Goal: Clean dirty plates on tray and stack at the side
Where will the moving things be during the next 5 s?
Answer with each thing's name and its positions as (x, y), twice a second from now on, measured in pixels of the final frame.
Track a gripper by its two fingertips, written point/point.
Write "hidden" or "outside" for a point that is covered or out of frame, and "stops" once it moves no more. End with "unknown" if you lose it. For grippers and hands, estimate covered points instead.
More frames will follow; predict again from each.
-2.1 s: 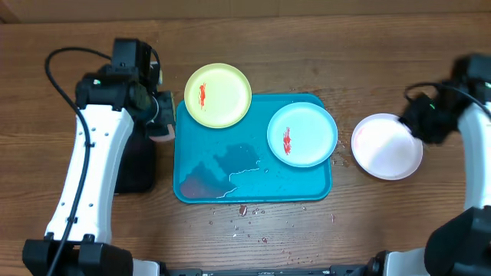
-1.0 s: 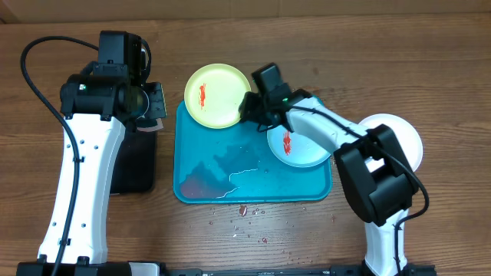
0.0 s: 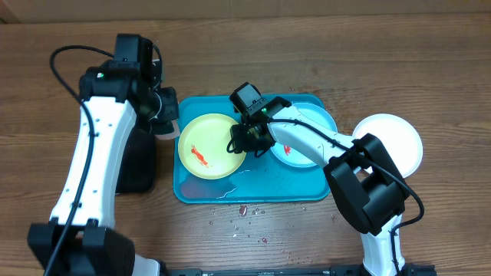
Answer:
yellow plate: (212, 146) (212, 143) (213, 142) (216, 145) (209, 147) (211, 139) (213, 130) (213, 137) (212, 132) (213, 132) (211, 136)
pink sponge: (167, 130) (185, 129) (194, 136) (206, 149) (205, 161) (206, 153) (199, 135) (222, 154) (201, 144) (203, 138) (211, 147)
robot's left gripper: (168, 116)/(168, 116) (183, 113)/(183, 113) (194, 127)/(194, 127) (215, 146)/(215, 146) (203, 152)/(203, 152) (209, 145)/(209, 145) (197, 122)/(197, 122) (227, 153)/(228, 153) (184, 136)/(185, 136) (222, 129)/(222, 129) (204, 141)/(204, 141)
robot's right gripper: (239, 147)/(253, 145) (249, 143)/(249, 143) (251, 148)/(251, 148) (253, 149)/(254, 149) (247, 150)/(247, 150) (247, 131)/(247, 131) (248, 136)/(248, 136) stops

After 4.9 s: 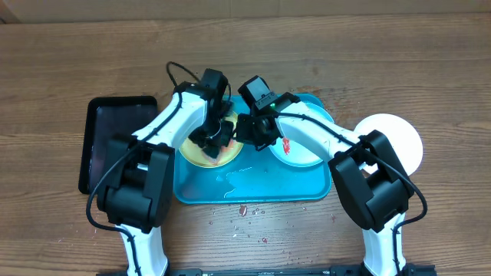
yellow plate: (211, 137) (211, 130) (210, 138) (210, 137) (210, 139) (225, 137) (240, 133) (249, 124) (258, 114) (253, 117) (263, 120)
pink sponge: (215, 152) (198, 126) (221, 150) (217, 131) (203, 105) (189, 102) (186, 104) (185, 106) (179, 112) (159, 117) (164, 120)
robot's left gripper: (217, 145)/(217, 145) (201, 118)/(202, 117) (223, 143)/(223, 143) (200, 118)/(200, 118) (203, 83)/(203, 83) (191, 94)/(191, 94) (189, 94)/(190, 94) (188, 97)/(188, 97) (184, 102)/(184, 102) (160, 102)/(160, 102) (170, 105)/(171, 105)
robot's right gripper: (248, 140)/(248, 140) (248, 140)/(248, 140) (248, 140)/(248, 140) (248, 140)/(248, 140) (242, 143)/(248, 144) (262, 142)/(263, 142) (275, 142)/(275, 142) (284, 135)/(284, 135) (291, 128)/(291, 128) (282, 140)/(282, 140) (316, 113)/(316, 113)

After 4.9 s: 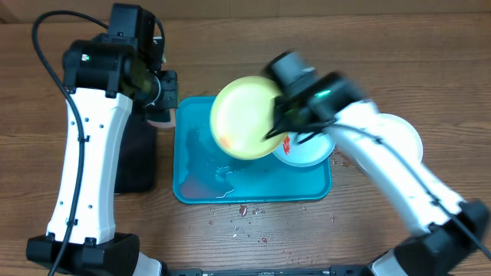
yellow plate: (248, 117) (326, 129) (404, 140) (387, 146) stops
light blue plate: (302, 134) (302, 134) (302, 134) (302, 134) (302, 134) (302, 134) (293, 126) (285, 127) (285, 130) stops
pink sponge: (162, 120) (173, 120) (184, 120) stops
robot's left gripper: (166, 102)/(167, 102) (185, 105)/(186, 105) stops
robot's right gripper: (293, 121)/(293, 121) (402, 125)/(402, 125) (430, 166)/(430, 166) (402, 155)/(417, 168) (338, 110)/(356, 116) (331, 125)/(343, 128) (326, 133)/(328, 134) (320, 136)/(321, 136) (308, 130)/(321, 135) (313, 137)/(323, 141) (314, 144)/(324, 148)

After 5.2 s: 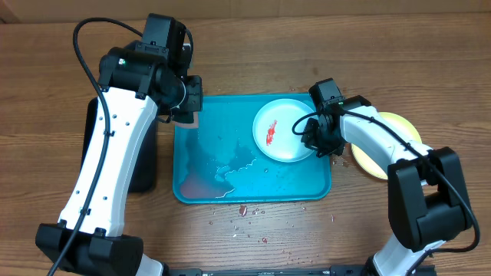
light blue plate: (286, 130) (261, 146) (246, 142) (242, 129) (242, 129) (242, 129) (240, 129) (237, 130) (234, 134) (231, 136) (229, 136)
pink sponge: (185, 120) (186, 117) (191, 118) (200, 121) (220, 131) (223, 133) (227, 136) (227, 141) (223, 143) (223, 138) (219, 137)
robot's left gripper: (189, 103)/(189, 103) (190, 100)/(190, 100) (194, 101)/(194, 101) (204, 108)/(205, 108) (225, 122)/(226, 122) (228, 123)/(229, 123) (241, 134)/(241, 134) (221, 135)/(222, 135) (227, 140)/(227, 140) (230, 130)/(230, 130) (225, 117)/(225, 117)
robot's right gripper: (313, 145)/(318, 147) (293, 149)/(295, 149) (277, 142)/(279, 143) (276, 141)/(276, 141) (275, 142)/(275, 142) (275, 142)/(275, 142) (275, 141)/(275, 142) (268, 144)/(268, 144) (267, 147)/(267, 147) stops

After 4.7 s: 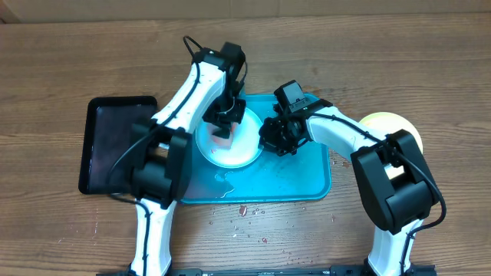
pink sponge: (223, 134) (216, 139) (213, 145) (211, 151) (229, 144) (209, 153) (228, 140) (230, 138) (225, 142) (224, 144) (236, 143)
robot's left gripper: (228, 127)/(228, 127) (221, 126)/(222, 126) (215, 130)/(216, 130) (214, 142)/(214, 142) (240, 142)/(240, 142) (203, 139)/(203, 139) (244, 134)/(244, 134) (201, 143)/(201, 143) (227, 134)/(227, 134) (229, 139)/(229, 139) (239, 131)/(239, 131)
robot's right gripper: (264, 147)/(264, 147) (263, 148)/(263, 148) (262, 148)/(262, 148) (262, 148)/(262, 148) (262, 148)/(262, 148) (260, 149)/(260, 149) (260, 149)/(260, 149) (260, 149)/(260, 149) (261, 147)/(261, 147) (257, 151)/(257, 151) (255, 153)/(255, 153)

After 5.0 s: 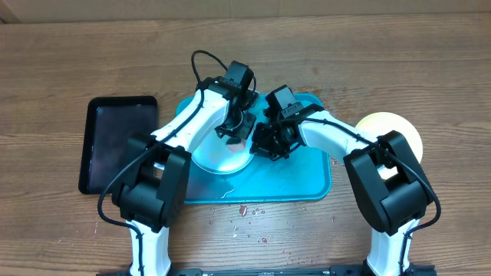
light blue plate: (222, 142) (219, 146) (219, 143) (239, 142) (258, 140) (261, 134) (253, 124) (244, 114) (270, 127) (353, 133) (391, 141)
pink sponge: (236, 143) (198, 149) (234, 146) (211, 124) (187, 103) (178, 94) stops
robot's left gripper: (239, 131)/(239, 131) (195, 140)/(195, 140) (241, 142)/(241, 142) (204, 107)/(204, 107) (176, 80)/(177, 80) (183, 82)/(183, 82) stops
robot's right gripper: (255, 153)/(255, 153) (254, 153)/(254, 153) (255, 154)/(255, 154) (256, 155)/(256, 155) (282, 145)/(282, 145) (299, 131)/(299, 131) (285, 125)/(285, 125) (282, 126)/(282, 126) (297, 144)/(297, 144) (398, 142)/(398, 142) (424, 169)/(427, 172)

